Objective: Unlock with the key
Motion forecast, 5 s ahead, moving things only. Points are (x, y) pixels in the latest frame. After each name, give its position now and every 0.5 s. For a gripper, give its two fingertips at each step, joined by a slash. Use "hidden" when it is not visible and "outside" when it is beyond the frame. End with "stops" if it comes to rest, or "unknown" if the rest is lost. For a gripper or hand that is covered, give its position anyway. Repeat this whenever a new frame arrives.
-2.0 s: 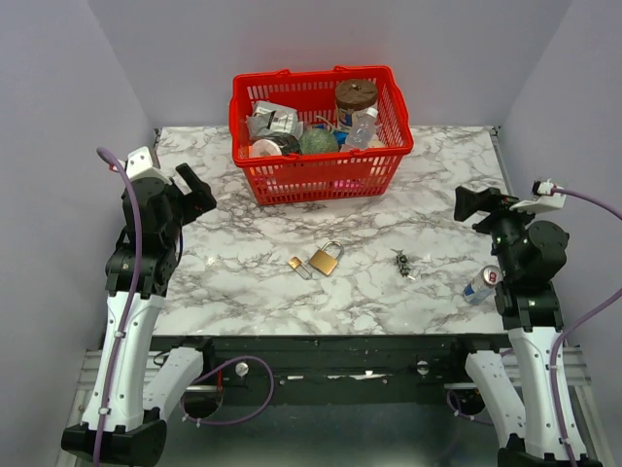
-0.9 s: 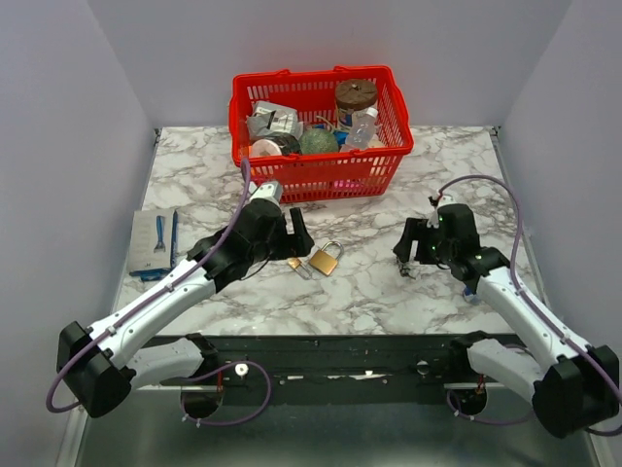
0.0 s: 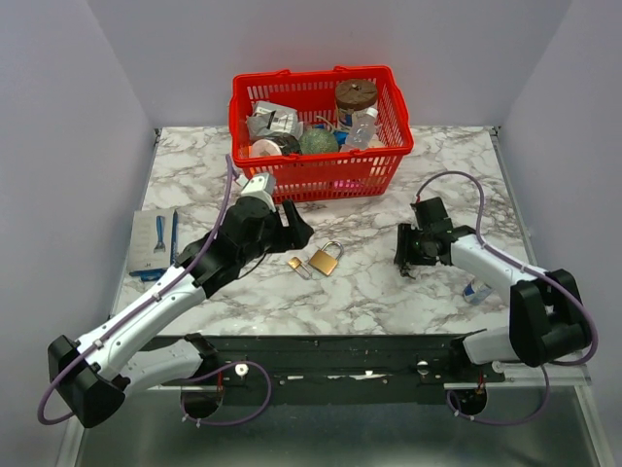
key ring with dark charm: (402, 264) (403, 264) (405, 240) (381, 227) (372, 223) (369, 219) (369, 221) (367, 226) (361, 243) (343, 256) (346, 260)
robot's left gripper: (287, 232)/(312, 230) (281, 233)/(303, 230) (296, 227)/(316, 228) (329, 213)/(350, 225) (356, 210)/(369, 224) (360, 211)/(368, 221) (361, 216)/(363, 219) (356, 220)/(356, 220) (348, 241)/(348, 241) (347, 262)/(347, 262) (348, 264)/(348, 264)
robot's right gripper: (396, 260)/(412, 261) (400, 259)/(407, 259) (399, 236)/(407, 236) (377, 218)/(382, 217) (373, 221)/(375, 220) (370, 216)/(371, 216) (369, 218)/(370, 218) (369, 223)/(370, 223) (369, 237)/(373, 236) (363, 246)/(366, 242) (349, 256)/(350, 254)

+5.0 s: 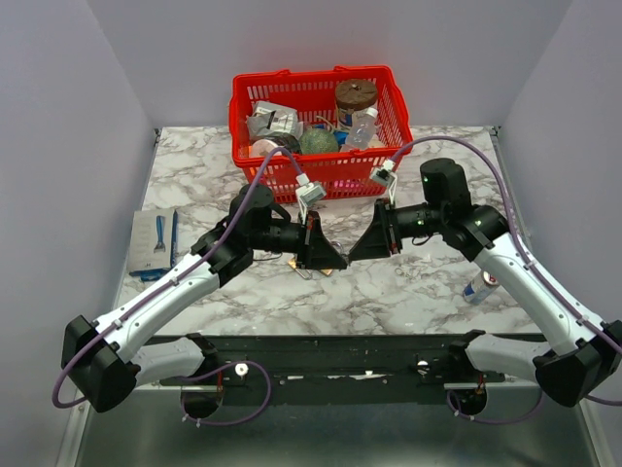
key ring with dark charm: (346, 260) (348, 268) (351, 256) (350, 238) (340, 227) (341, 231) (337, 235) (331, 237) (321, 233) stops
robot's left gripper: (348, 264)/(348, 264) (348, 265)/(348, 265) (340, 247)/(351, 256) (320, 224)/(336, 208) (327, 235)/(337, 216) (332, 227)/(335, 220) (333, 225)/(333, 225) (329, 227)/(329, 227) (320, 212)/(320, 212) (319, 216)/(319, 216) (326, 216)/(326, 216)
robot's right gripper: (349, 256)/(350, 254) (345, 258)/(345, 258) (347, 254)/(347, 254) (347, 228)/(347, 228) (332, 220)/(332, 220) (331, 220)/(331, 220) (331, 231)/(331, 231) (327, 241)/(327, 241) (346, 236)/(360, 224) (334, 241)/(341, 229) (334, 227)/(337, 218)

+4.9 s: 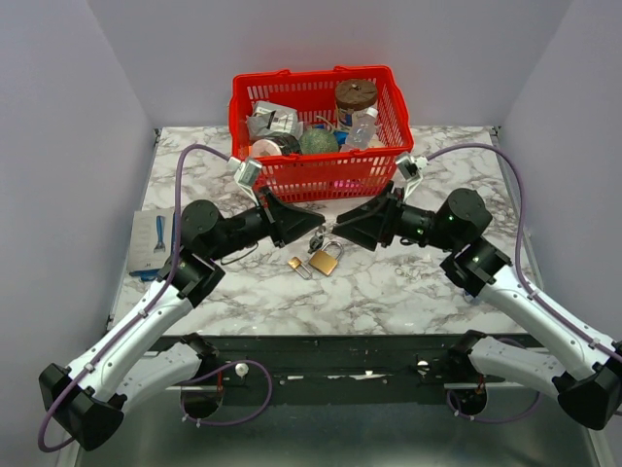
key ring with dark charm: (319, 237) (326, 239) (325, 244) (329, 245) (331, 245) (332, 244) (355, 241) (363, 243) stops
robot's left gripper: (325, 217)/(325, 217) (329, 217)/(329, 217) (331, 218)/(331, 218) (336, 220)/(336, 220) (337, 220)/(337, 220) (338, 223)/(339, 224) (309, 218)/(330, 222) (287, 253)/(310, 257) (286, 261)/(303, 268) (287, 259)/(303, 267) (286, 261)/(291, 262)
robot's right gripper: (334, 228)/(337, 218) (330, 233)/(333, 226) (328, 236)/(333, 225) (326, 237)/(331, 225) (328, 235)/(330, 231) (333, 236)/(333, 236) (355, 235)/(355, 235) (363, 237)/(363, 237) stops

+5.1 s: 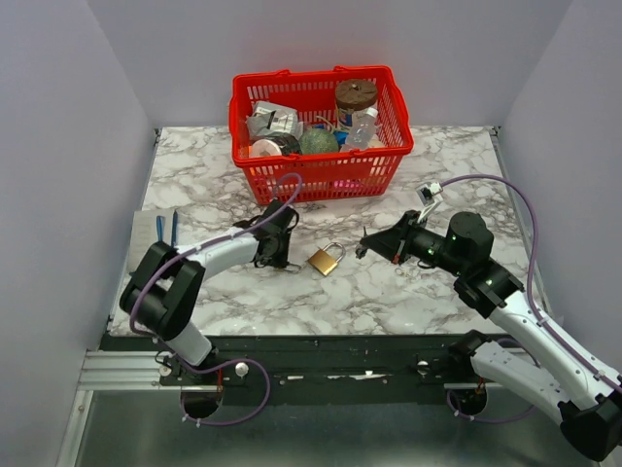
key ring with dark charm: (362, 245) (362, 245) (362, 247) (359, 249) (357, 247) (354, 246) (355, 245) (358, 243) (358, 244) (352, 246) (327, 256)
small brass padlock: (287, 267) (274, 270) (274, 270) (274, 270) hidden hidden hidden (279, 267) (279, 267) (279, 263) (286, 250)
robot's left gripper: (279, 264)/(284, 265) (258, 272)/(276, 266) (259, 272)/(279, 265) (260, 274)/(279, 267) (271, 276)/(288, 270) (280, 281)/(297, 275) (271, 282)/(289, 277) (271, 270)/(286, 265) (271, 270)/(284, 266) (277, 270)/(284, 268) (287, 250)/(293, 246)
robot's right gripper: (363, 239)/(363, 239) (362, 239)/(362, 239) (362, 241)/(362, 241) (360, 242)/(360, 242) (358, 243)/(358, 243) (354, 240)/(354, 240) (355, 239)/(355, 239) (357, 238)/(357, 238) (357, 238)/(357, 238) (356, 239)/(356, 239) (322, 250)/(322, 250)

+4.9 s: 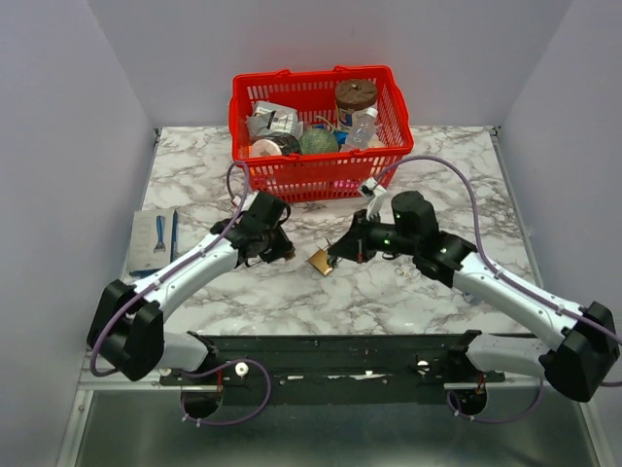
key ring with dark charm: (331, 255) (311, 261) (302, 265) (301, 268) (302, 269) (301, 270) (301, 269) (301, 269) (301, 269) (303, 266) (305, 264)
robot's right gripper: (329, 249)/(329, 249) (308, 255)/(308, 255) (299, 261)/(299, 261) (298, 264)/(298, 264) (298, 265)/(298, 265) (298, 264)/(298, 264) (297, 264)/(297, 264) (298, 264)/(298, 264) (298, 261)/(298, 261) (299, 260)/(299, 260) (301, 257)/(301, 257)

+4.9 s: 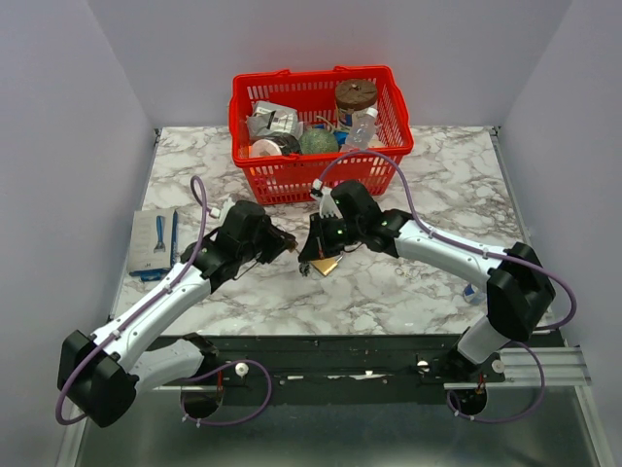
key ring with dark charm: (304, 264) (306, 264) (308, 260) (311, 256) (314, 250) (318, 242) (315, 242) (310, 257) (312, 272) (311, 272) (307, 269)
small brass padlock: (289, 240) (292, 240) (295, 238) (299, 235) (303, 228) (309, 219) (305, 218) (306, 230) (314, 246) (315, 246) (311, 243)
robot's left gripper: (288, 244)/(293, 238) (292, 244)/(296, 238) (294, 242)/(299, 236) (300, 240)/(305, 235) (305, 233)/(310, 229) (311, 224)/(316, 221) (307, 224)/(312, 221) (303, 233)/(308, 232) (316, 243)/(319, 245) (317, 245)/(320, 247) (308, 241)/(313, 241)
robot's right gripper: (301, 257)/(301, 257) (303, 257)/(303, 257) (305, 254)/(305, 254) (307, 248)/(307, 248) (312, 241)/(312, 241) (316, 234)/(316, 234) (315, 235)/(321, 232) (318, 231)/(329, 223) (312, 227)/(317, 218) (314, 229)/(315, 225) (313, 224)/(316, 223)

